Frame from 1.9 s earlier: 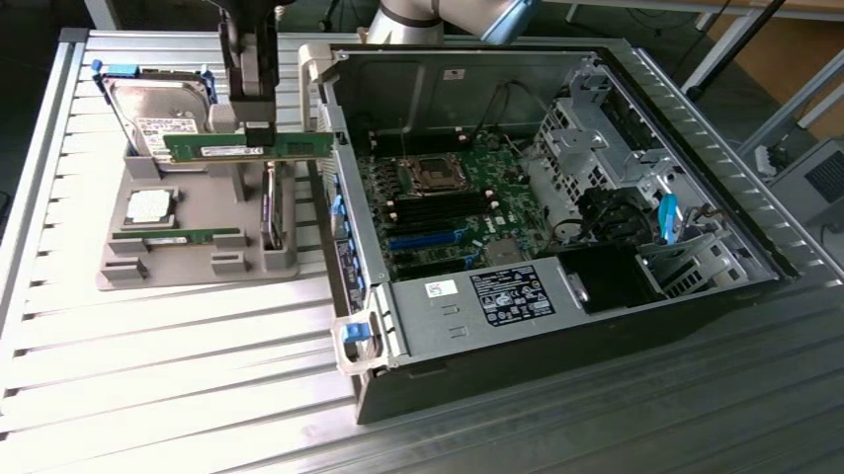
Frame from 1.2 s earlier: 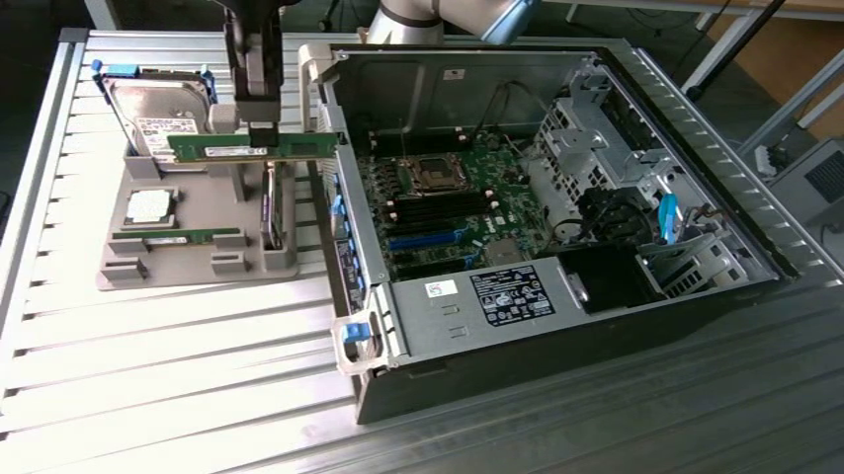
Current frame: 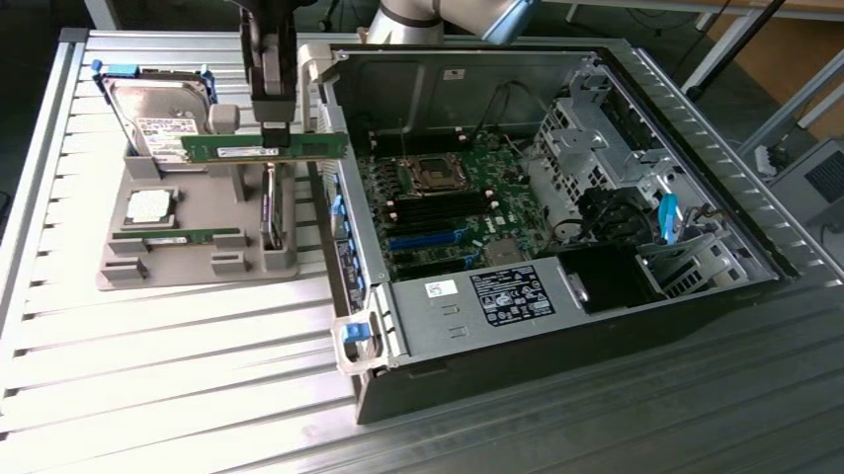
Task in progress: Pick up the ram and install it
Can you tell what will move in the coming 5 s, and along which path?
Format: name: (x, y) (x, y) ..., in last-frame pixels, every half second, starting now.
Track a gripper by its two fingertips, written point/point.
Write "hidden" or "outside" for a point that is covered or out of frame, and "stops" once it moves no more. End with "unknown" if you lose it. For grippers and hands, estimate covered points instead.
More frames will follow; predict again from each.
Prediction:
green RAM stick: (265, 147) (270, 147) (274, 147) (277, 147) (282, 147) (285, 147) (288, 147) (291, 147) (295, 147) (301, 147) (307, 147)
gripper: (278, 142)/(278, 143) (282, 142)/(282, 143) (285, 142)/(285, 143) (289, 143)/(289, 143) (294, 143)/(294, 143) (297, 143)/(297, 143) (300, 143)/(300, 143) (303, 143)/(303, 143) (305, 143)/(306, 143) (309, 143)/(309, 143) (314, 143)/(314, 143)

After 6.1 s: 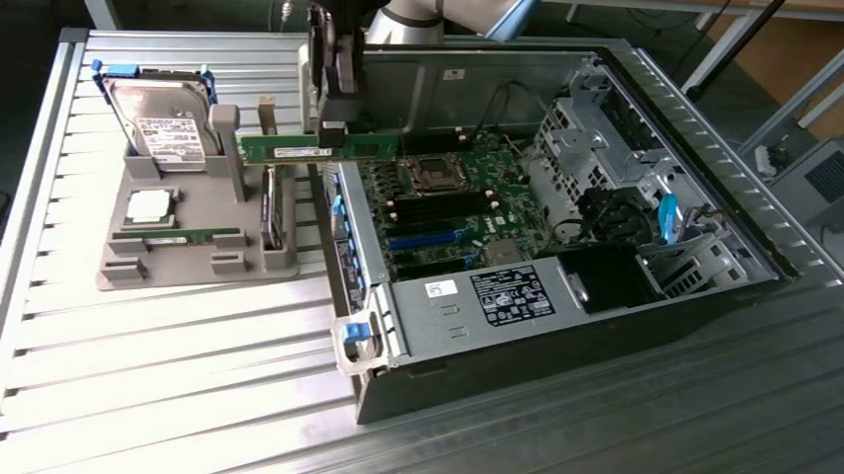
green RAM stick: (320, 147) (327, 147) (334, 147) (341, 147) (348, 147) (352, 147) (356, 147) (361, 147) (366, 147) (372, 147) (380, 147)
gripper: (330, 143)/(331, 143) (336, 143)/(336, 143) (342, 143)/(342, 144) (356, 143)/(356, 143) (361, 143)/(361, 143) (364, 143)/(364, 143) (366, 143)/(366, 143) (372, 142)/(372, 143) (377, 142)/(377, 143) (384, 142)/(384, 143) (391, 142)/(391, 143)

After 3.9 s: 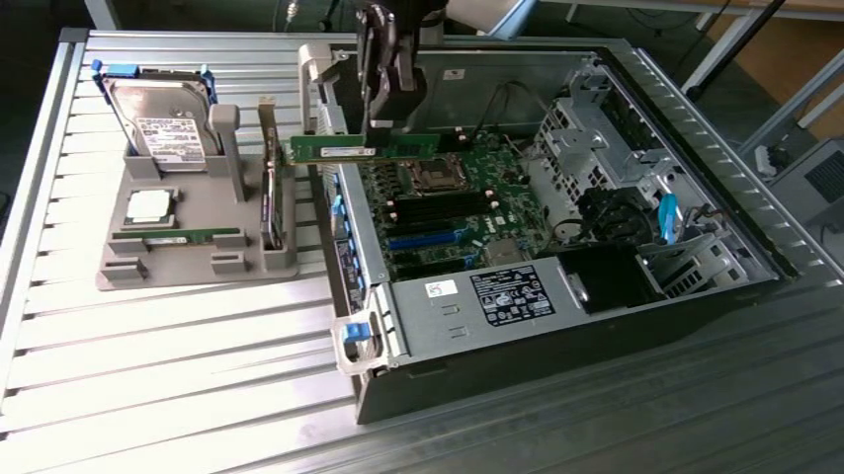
green RAM stick: (365, 147) (371, 147) (378, 147) (387, 147) (395, 147) (404, 147) (412, 147) (419, 147) (426, 147) (433, 147) (436, 139)
gripper: (375, 142)/(376, 143) (382, 142)/(382, 143) (390, 142)/(390, 143) (398, 142)/(398, 143) (406, 142)/(406, 143) (414, 142)/(415, 143) (422, 142)/(423, 143) (429, 142)/(429, 142) (434, 142)/(434, 142) (443, 141)/(443, 142) (447, 139)/(447, 140)

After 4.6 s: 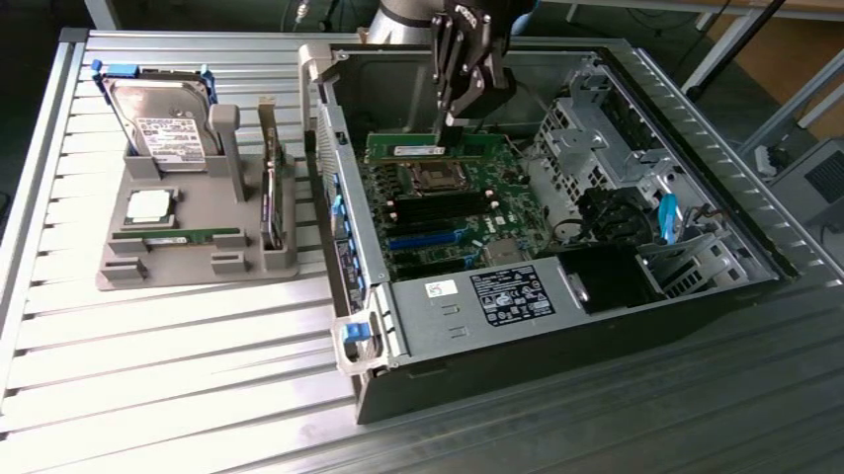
green RAM stick: (434, 147) (437, 136) (440, 126) (443, 115) (454, 114) (463, 113) (471, 113) (481, 112) (490, 112) (498, 112) (511, 112)
gripper: (444, 141)/(444, 142) (446, 135)/(446, 135) (441, 118)/(442, 118) (455, 110)/(455, 111) (465, 110)/(465, 111) (474, 109)/(474, 110) (481, 109)/(482, 110) (492, 108)/(492, 109) (499, 108)/(499, 109) (508, 108)/(509, 108) (519, 107)/(519, 108)

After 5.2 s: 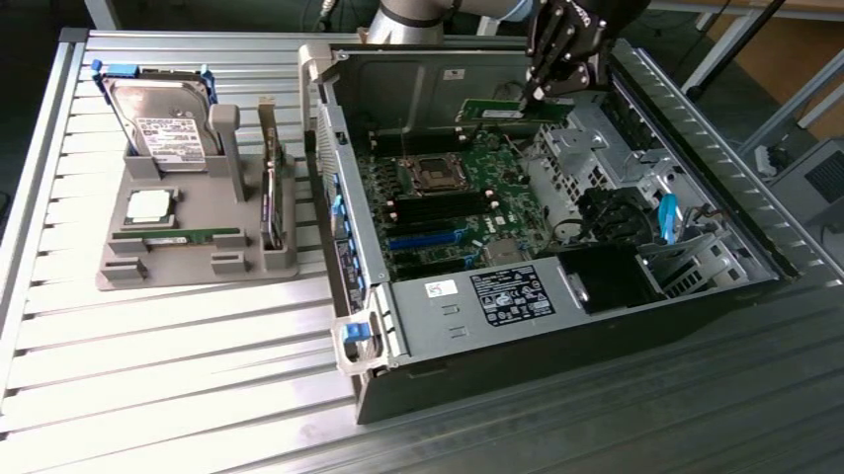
green RAM stick: (516, 112) (520, 111) (525, 111) (527, 111) (526, 113) (524, 116) (523, 118) (521, 121) (520, 124) stops
gripper: (525, 107)/(526, 107) (538, 106)/(538, 107) (538, 106)/(538, 107) (538, 106)/(538, 107) (537, 108)/(537, 108) (535, 111)/(535, 112) (533, 114)/(533, 115) (531, 118)/(532, 118) (530, 120)/(530, 121) (528, 124)/(528, 125) (527, 127)/(527, 128)

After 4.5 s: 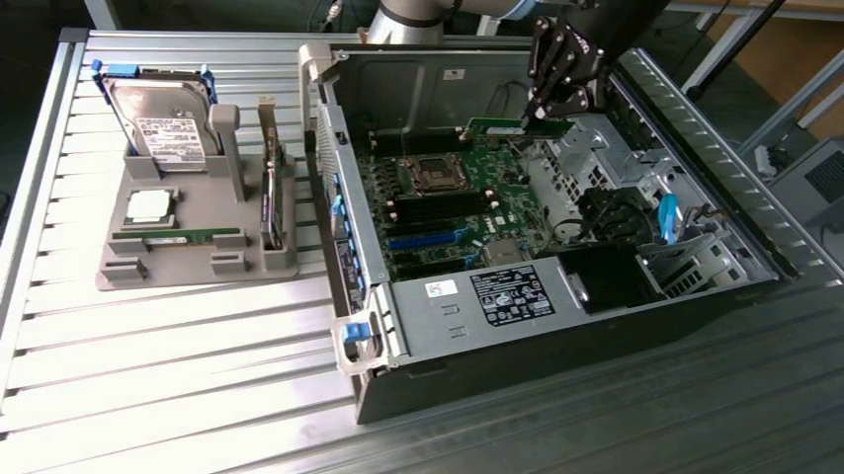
green RAM stick: (518, 128) (517, 130) (516, 133) (515, 135) (513, 138) (512, 140) (510, 143) (509, 146) (508, 149) (506, 152) (504, 155)
gripper: (528, 124)/(528, 125) (527, 127)/(527, 128) (525, 130)/(526, 131) (524, 133)/(525, 133) (523, 134)/(524, 135) (522, 137)/(522, 138) (521, 140)/(521, 140) (520, 142)/(520, 143) (518, 145)/(518, 146) (516, 150)/(516, 151) (515, 152)/(515, 153)

